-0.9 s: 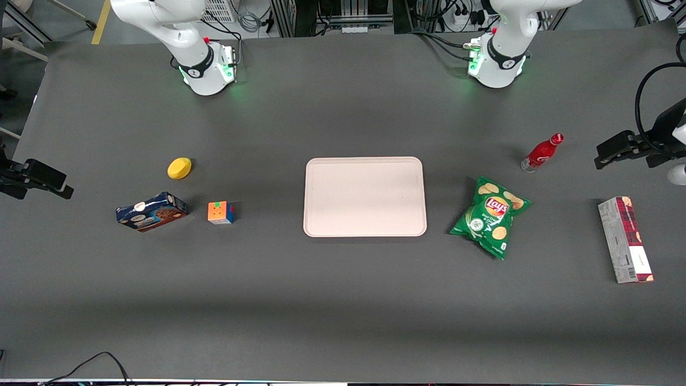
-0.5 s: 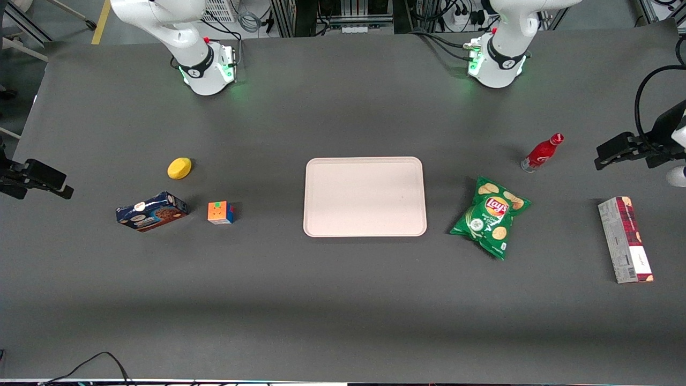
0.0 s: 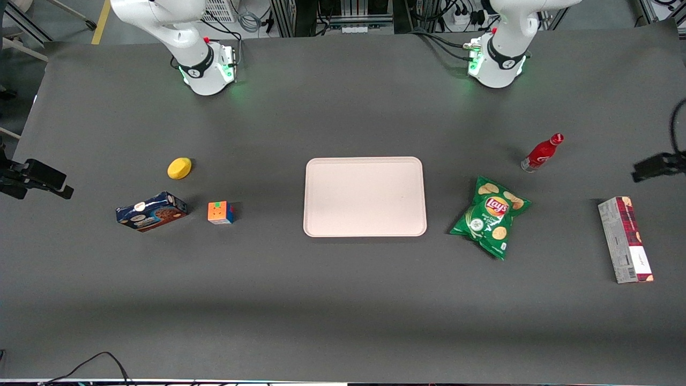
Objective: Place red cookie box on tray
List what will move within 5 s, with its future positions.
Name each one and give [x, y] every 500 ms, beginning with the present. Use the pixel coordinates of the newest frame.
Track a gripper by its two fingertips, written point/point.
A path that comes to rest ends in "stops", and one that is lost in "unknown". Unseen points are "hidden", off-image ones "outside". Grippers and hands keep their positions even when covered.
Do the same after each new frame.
red and white cookie box: [626, 239] [626, 239] [626, 239] [626, 239] [626, 239] [627, 239] [603, 233] [527, 219] [434, 204] [415, 198] [413, 196]
gripper: [635, 178]/[683, 173] [660, 208]/outside [643, 231]/[679, 231] [621, 236]/[654, 236] [623, 240]/[636, 240] [627, 240]/[630, 240] [618, 237]/[621, 238] [507, 210]/[510, 211] [428, 202]/[430, 203] [408, 197]/[411, 197] [410, 194]/[414, 194]

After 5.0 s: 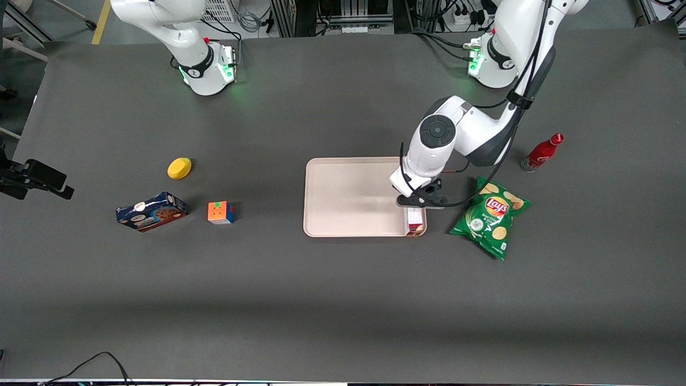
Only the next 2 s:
gripper: [409, 194]/[414, 194] [402, 196]/[425, 197] [420, 222]/[454, 224] [503, 232]/[543, 233] [588, 195]/[637, 198]

